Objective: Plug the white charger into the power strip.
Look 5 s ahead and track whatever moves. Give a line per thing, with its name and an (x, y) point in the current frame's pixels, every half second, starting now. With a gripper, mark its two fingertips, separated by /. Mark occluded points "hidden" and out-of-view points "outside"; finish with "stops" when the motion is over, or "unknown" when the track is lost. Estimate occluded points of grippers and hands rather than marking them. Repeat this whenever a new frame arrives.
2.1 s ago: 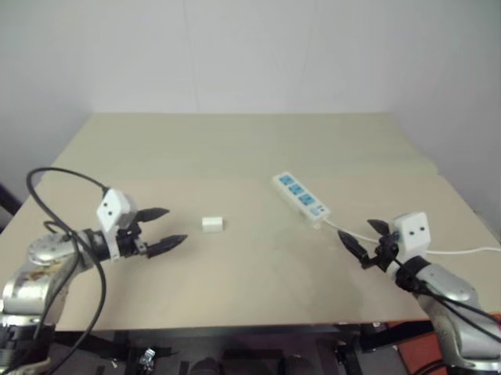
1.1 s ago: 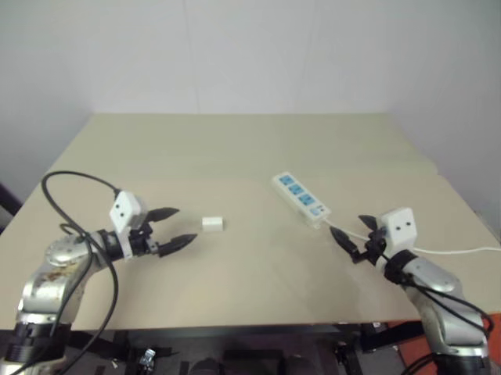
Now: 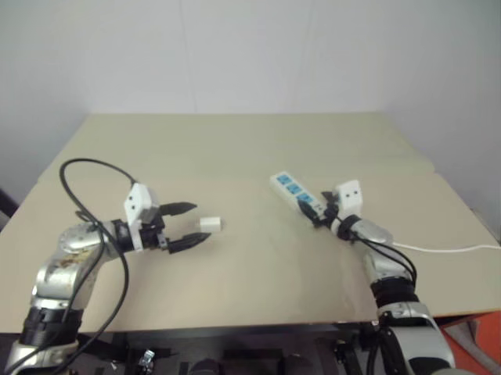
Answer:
white power strip with blue sockets: (299, 198) (299, 198) (297, 198) (292, 198) (287, 203) (279, 220) (282, 233) (285, 264) (277, 262) stops
left gripper: (197, 205)/(212, 234) (197, 205)/(212, 234) (195, 205)/(210, 233) (192, 205)/(207, 232) (183, 198)/(198, 226) (152, 179)/(168, 206) (194, 196)/(193, 227) (214, 204)/(206, 233) (220, 207)/(208, 235) (222, 212)/(213, 238) (225, 216)/(220, 237)
right gripper: (297, 200)/(321, 192) (295, 209)/(319, 200) (294, 213)/(318, 205) (290, 211)/(314, 205) (288, 218)/(311, 208) (291, 237)/(309, 218) (297, 252)/(311, 229) (308, 283)/(313, 253) (299, 282)/(305, 251) stops

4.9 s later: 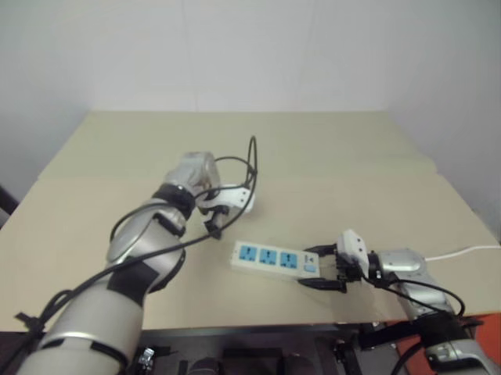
white charger: (214, 223) (218, 210) (221, 196) (237, 194) (258, 217) (277, 236) (275, 241) (272, 246) (268, 248) (263, 249) (258, 251)
white power strip with blue sockets: (276, 261) (271, 258) (265, 254) (259, 252) (257, 252) (255, 253) (252, 255) (250, 257) (249, 258) stops
left gripper: (225, 215)/(220, 239) (229, 204)/(224, 222) (233, 189)/(230, 204) (251, 188)/(249, 201) (271, 210)/(270, 223) (289, 228)/(290, 241) (286, 233)/(287, 246) (284, 238)/(285, 250) (279, 240)/(280, 252) (274, 241)/(275, 253) (269, 242)/(269, 255)
right gripper: (297, 280)/(303, 250) (293, 276)/(298, 246) (288, 271)/(291, 241) (283, 267)/(285, 237) (280, 267)/(283, 237) (278, 268)/(282, 237) (276, 271)/(279, 241) (274, 272)/(277, 241) (273, 272)/(276, 242) stops

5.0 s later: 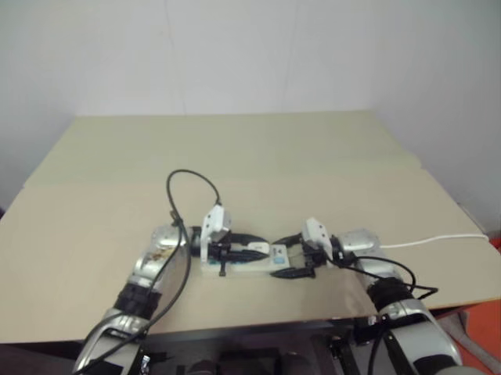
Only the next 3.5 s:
white charger: (258, 251) (261, 252) (263, 253) (263, 254) (265, 254) stops
left gripper: (269, 242)/(269, 255) (272, 243)/(272, 256) (273, 245)/(275, 258) (267, 246)/(270, 265) (254, 243)/(256, 271) (235, 241)/(236, 272) (213, 237)/(214, 271) (179, 235)/(180, 270)
right gripper: (269, 274)/(272, 243) (271, 274)/(274, 243) (272, 274)/(275, 244) (273, 274)/(275, 244) (280, 274)/(282, 244) (291, 273)/(293, 243) (308, 267)/(310, 237) (332, 252)/(342, 223)

